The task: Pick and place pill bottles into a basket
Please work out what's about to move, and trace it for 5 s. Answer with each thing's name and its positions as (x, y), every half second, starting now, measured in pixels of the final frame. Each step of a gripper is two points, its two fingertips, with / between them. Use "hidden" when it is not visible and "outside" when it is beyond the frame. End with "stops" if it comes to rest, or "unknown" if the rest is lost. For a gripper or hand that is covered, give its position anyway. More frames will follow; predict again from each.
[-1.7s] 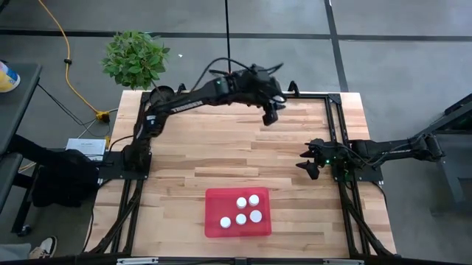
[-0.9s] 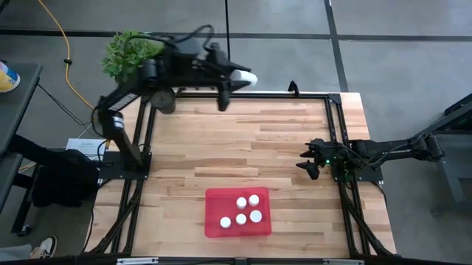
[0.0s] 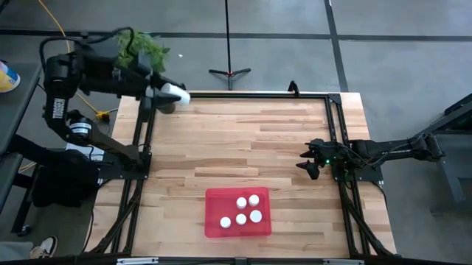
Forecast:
white pill bottle: (176, 93) (179, 117) (190, 144) (206, 169) (214, 184) (223, 199) (225, 202) (226, 202) hidden hidden hidden
robot's left gripper: (181, 86)/(182, 97) (180, 108)/(181, 118) (193, 142)/(194, 152) (212, 164)/(213, 175) (219, 183)/(222, 194) (225, 195)/(229, 205) (225, 196)/(229, 207) (226, 198)/(230, 208) (229, 194)/(233, 204) stops

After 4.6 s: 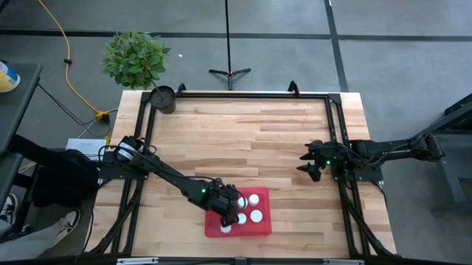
robot's left gripper: (229, 196)/(234, 209) (230, 190)/(235, 203) (226, 164)/(233, 177) (203, 136)/(211, 146) (177, 115)/(186, 125) (157, 103)/(165, 113) (145, 99)/(151, 110) (141, 107)/(143, 118) (150, 125)/(146, 138) (166, 136)/(162, 150) (178, 143)/(175, 155)
robot's right gripper: (297, 168)/(300, 159) (298, 168)/(299, 159) (297, 168)/(299, 159) (297, 168)/(299, 159) (297, 167)/(299, 158) (295, 161)/(298, 153) (293, 156)/(296, 149) (293, 158)/(296, 150) (292, 157)/(296, 150) (292, 158)/(295, 150) (290, 155)/(291, 147)

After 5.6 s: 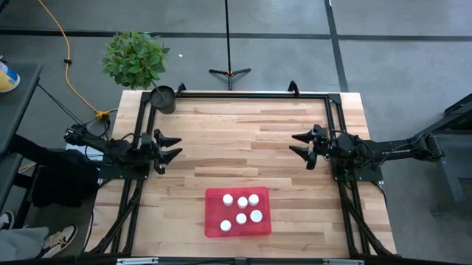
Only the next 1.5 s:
robot's right gripper: (290, 148)/(292, 138) (301, 140)/(302, 130) (305, 142)/(305, 132) (305, 144)/(305, 133)

